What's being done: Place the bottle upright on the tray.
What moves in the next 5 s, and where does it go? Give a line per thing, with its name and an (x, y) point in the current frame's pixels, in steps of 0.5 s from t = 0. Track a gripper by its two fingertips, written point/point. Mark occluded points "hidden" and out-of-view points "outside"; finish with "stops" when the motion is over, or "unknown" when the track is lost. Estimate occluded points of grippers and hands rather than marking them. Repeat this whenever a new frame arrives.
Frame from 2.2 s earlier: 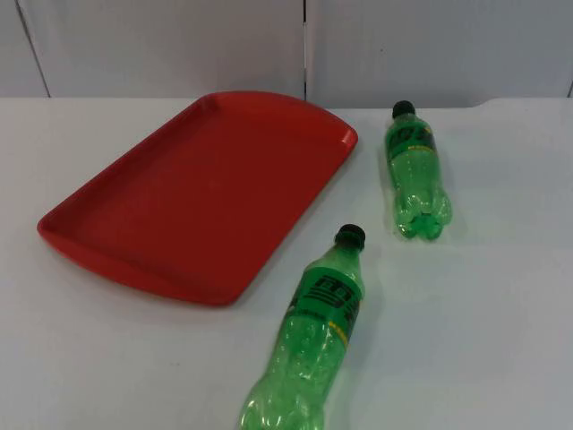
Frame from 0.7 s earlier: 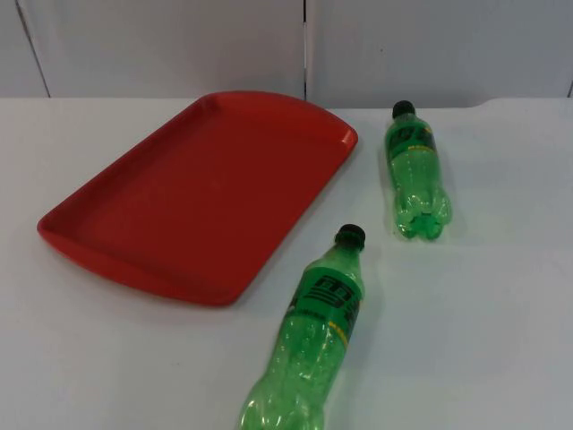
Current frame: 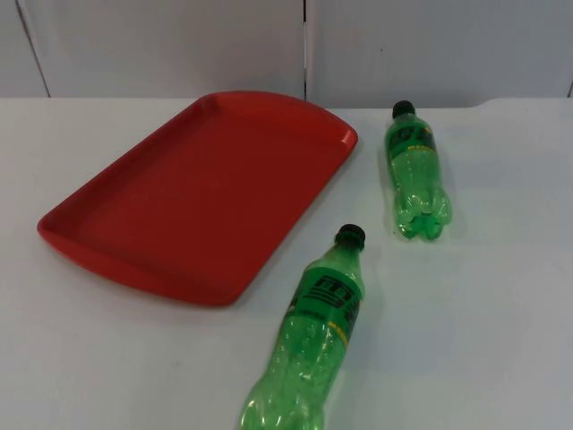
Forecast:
robot's left gripper: outside outside outside outside outside (77, 61)/(179, 70) (188, 159)/(284, 178) (234, 244)/(327, 261) (295, 268)/(384, 286) (296, 295)/(382, 314) (295, 320)/(378, 339)

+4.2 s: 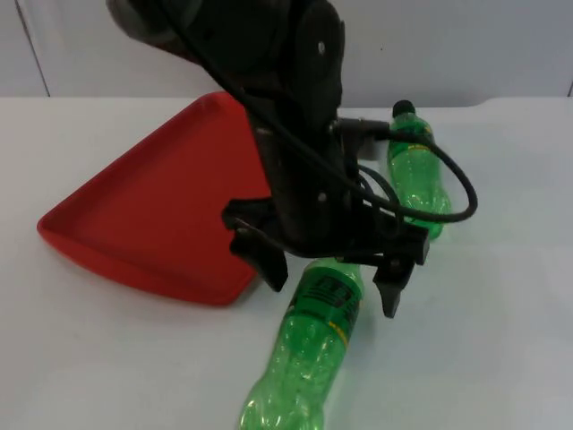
green plastic bottle: (308, 341) (308, 341) (308, 341) (310, 342) (319, 345) (305, 168) (261, 7) hidden hidden hidden (196, 13)
robot's left gripper: (296, 283)/(384, 301) (295, 307)/(380, 326) (297, 320)/(379, 340) (308, 325)/(366, 339) (321, 330)/(364, 338) (360, 182)/(405, 189) outside outside outside outside outside

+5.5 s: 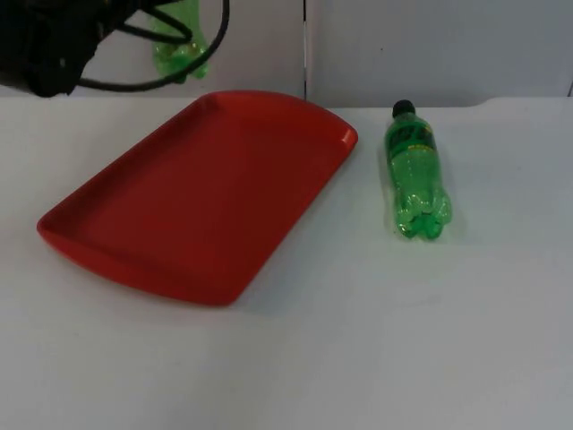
green plastic bottle: (176, 18) (186, 54) (191, 89) (192, 93) stops
robot's left gripper: outside outside/(209, 0) (183, 52)/(215, 57) (185, 59)/(217, 64) (184, 61)/(221, 68) (185, 62)/(242, 76) (183, 80)/(242, 95) (170, 95)/(232, 110) (152, 99)/(218, 115) (141, 65)/(211, 77) (114, 22)/(191, 25)

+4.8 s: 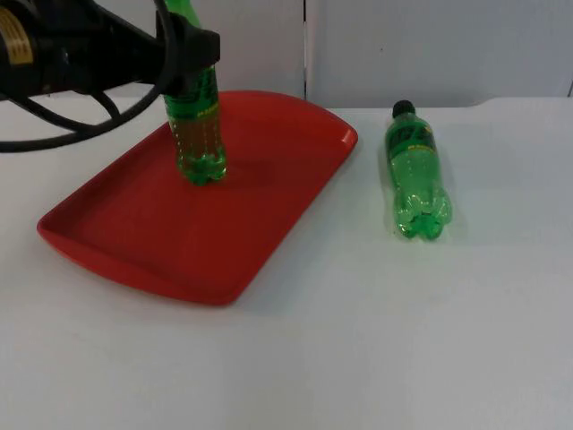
robot's left gripper: (128, 39)/(202, 48) outside outside outside outside outside outside outside outside outside outside

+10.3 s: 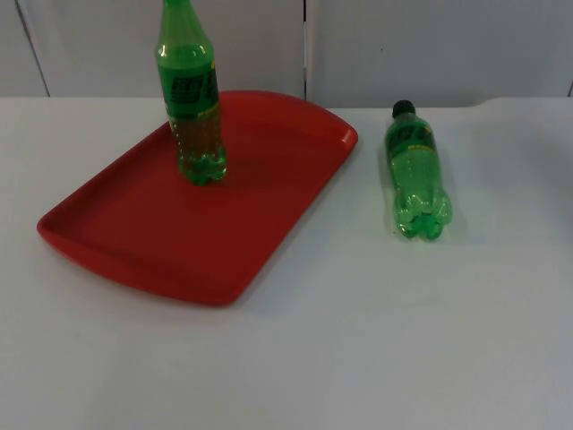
green plastic bottle: (416, 174) (416, 174) (416, 174) (416, 174) (416, 174) (416, 174) (427, 113) (438, 52) (447, 3) hidden hidden
robot's right gripper: outside (536, 13)/outside (418, 85)/(488, 94) (390, 124)/(453, 135) (383, 151)/(443, 162) (373, 146)/(430, 162) (387, 154)/(418, 163) (386, 37)/(418, 43) outside outside outside

